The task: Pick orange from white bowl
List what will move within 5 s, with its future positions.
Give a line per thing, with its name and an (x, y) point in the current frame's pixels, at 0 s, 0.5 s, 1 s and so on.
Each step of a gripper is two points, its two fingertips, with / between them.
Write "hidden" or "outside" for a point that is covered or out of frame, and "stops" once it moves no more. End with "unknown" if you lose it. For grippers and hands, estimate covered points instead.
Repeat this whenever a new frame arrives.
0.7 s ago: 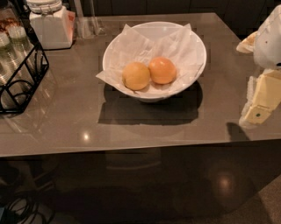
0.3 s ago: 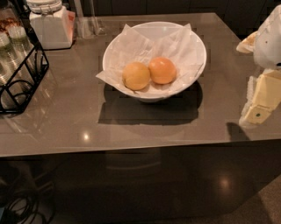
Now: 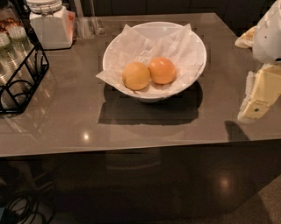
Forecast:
robot gripper: (244, 120)/(237, 43) (226, 95)/(219, 31) (205, 73)/(199, 19) (184, 67)/(178, 19) (174, 66)/(169, 23) (170, 66)/(166, 28) (166, 67)/(163, 34) (162, 74)/(161, 43) (159, 81)/(160, 53) (158, 84)/(161, 57) (158, 85)/(161, 59)

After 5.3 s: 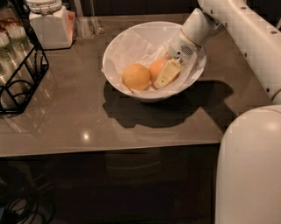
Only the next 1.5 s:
orange: (163, 73) (163, 71) (166, 57) (170, 45)
robot gripper: (158, 86)/(162, 60) (159, 83)/(162, 59) (164, 72)/(167, 44) (167, 62)/(170, 31)

